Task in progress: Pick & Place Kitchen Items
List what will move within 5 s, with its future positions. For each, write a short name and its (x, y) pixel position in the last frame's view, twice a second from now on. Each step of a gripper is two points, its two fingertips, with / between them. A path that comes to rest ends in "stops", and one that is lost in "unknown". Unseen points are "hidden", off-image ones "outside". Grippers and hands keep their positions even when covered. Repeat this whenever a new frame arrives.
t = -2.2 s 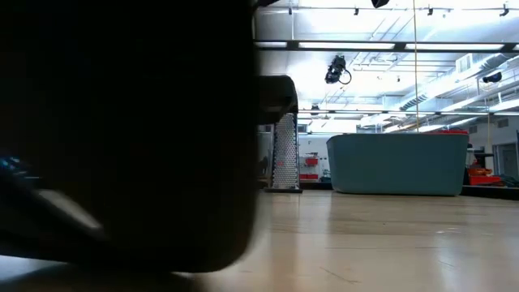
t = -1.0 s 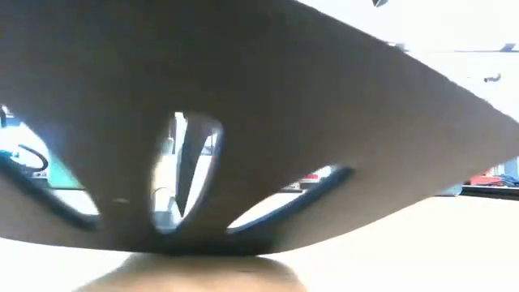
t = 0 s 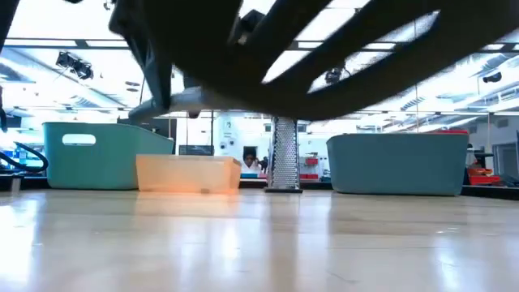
black slotted spatula: (304, 50) (252, 35) (200, 20) (154, 11) (136, 27) (118, 42) (109, 47) (108, 47) (115, 52) (121, 72) (120, 86)
left gripper: (162, 111)/(193, 118) (145, 78)/(171, 87) (127, 46)/(150, 56) (113, 22)/(132, 33) (115, 36)/(128, 40) (118, 49)/(125, 47) (112, 53)/(118, 48) (105, 53)/(111, 49) (111, 61)/(117, 57) (120, 80)/(125, 76) (122, 95)/(127, 90)

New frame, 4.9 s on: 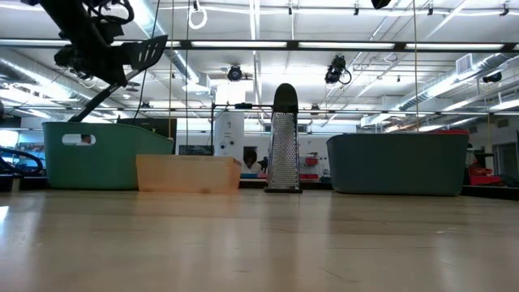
black slotted spatula: (122, 80) (115, 111) (127, 141) (130, 147) stops
left gripper: (122, 88)/(127, 83) (120, 124)/(126, 120) (119, 132)/(136, 128) (146, 118)/(156, 112) (166, 95)/(170, 84) (152, 75)/(156, 67) (138, 56)/(142, 50) (124, 43)/(130, 40) (113, 40)/(119, 38) (110, 47)/(115, 44) (110, 57)/(113, 52)
right gripper: (375, 9)/(379, 7) (375, 10)/(379, 8) (375, 10)/(379, 8) (375, 10)/(379, 8) (375, 10)/(379, 8) (375, 10)/(379, 8) (375, 10)/(379, 8) (375, 10)/(379, 8) (375, 10)/(379, 8) (383, 17)/(386, 13) (393, 26)/(396, 18)

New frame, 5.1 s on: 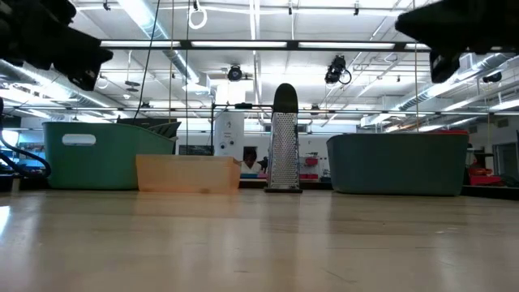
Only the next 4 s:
right gripper: (395, 28)/(398, 19) (405, 62)/(407, 55) (404, 78)/(406, 71) stops

